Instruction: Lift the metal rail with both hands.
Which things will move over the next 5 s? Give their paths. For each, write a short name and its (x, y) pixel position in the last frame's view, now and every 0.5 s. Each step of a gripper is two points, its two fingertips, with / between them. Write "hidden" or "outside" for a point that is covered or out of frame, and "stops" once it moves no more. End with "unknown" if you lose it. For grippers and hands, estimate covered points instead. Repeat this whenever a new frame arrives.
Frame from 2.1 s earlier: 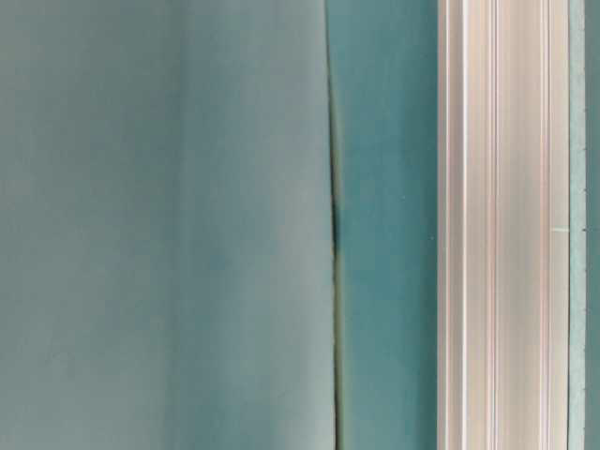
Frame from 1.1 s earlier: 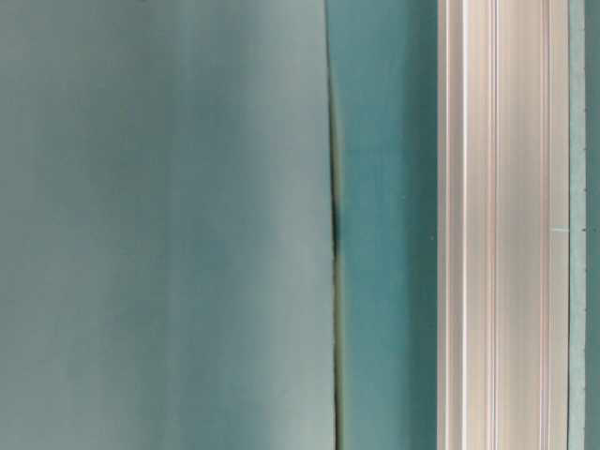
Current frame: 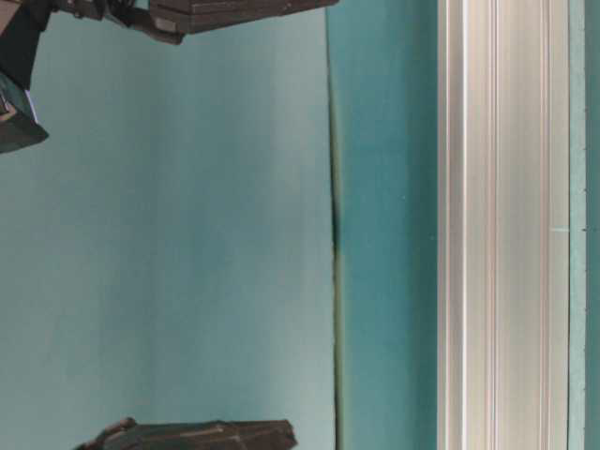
silver metal rail: (503, 228) (503, 228) (503, 228) (503, 228) (503, 228) (503, 228) (499, 227) (453, 227) (322, 235) (188, 244) (93, 239)
left gripper: (294, 434)/(319, 448) (340, 436)/(376, 448) (390, 434)/(437, 448) (447, 425)/(495, 448) (492, 422)/(536, 448) (516, 429)/(547, 448) (510, 429)/(541, 448) (463, 432)/(488, 448) (340, 448)/(356, 448) (221, 448)/(230, 448) outside
right gripper: (338, 0)/(372, 0) (363, 14)/(402, 0) (395, 25)/(440, 0) (448, 26)/(495, 0) (493, 32)/(539, 0) (519, 28)/(556, 5) (514, 28)/(550, 4) (464, 28)/(494, 4) (335, 31)/(356, 8) (211, 35)/(221, 11) (132, 19)/(138, 1)

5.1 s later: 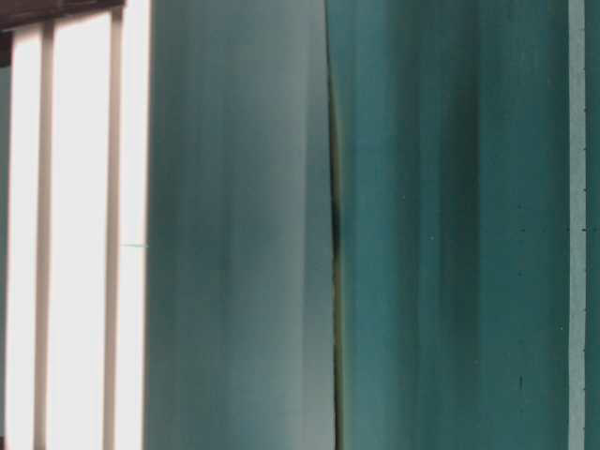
silver metal rail: (78, 238) (2, 234) hidden hidden hidden hidden hidden (334, 212) (408, 223) (455, 228) (478, 227)
left gripper: outside outside outside outside outside outside outside (354, 408)/(372, 427) (426, 419)/(449, 438) (471, 425)/(497, 444) (490, 427)/(518, 444)
right gripper: (120, 17)/(125, 0) outside outside outside outside outside outside (349, 8)/(369, 2) (420, 23)/(445, 8) (466, 29)/(495, 10) (493, 27)/(524, 8)

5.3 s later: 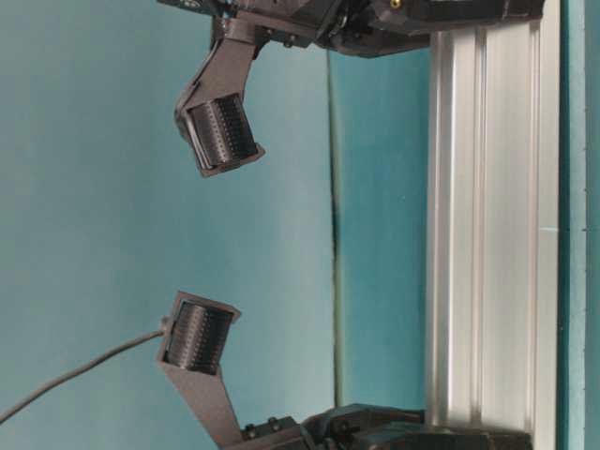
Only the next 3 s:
silver metal rail: (493, 227) (502, 228) stops
left gripper: (502, 427)/(532, 444) (514, 430)/(544, 448) (514, 430)/(545, 448) (509, 427)/(546, 448) (500, 423)/(547, 448) (388, 422)/(436, 448) (204, 448)/(220, 448)
right gripper: (510, 26)/(543, 7) (517, 26)/(550, 6) (517, 28)/(551, 8) (513, 27)/(551, 6) (504, 23)/(550, 0) (389, 42)/(435, 12) (206, 38)/(205, 0)

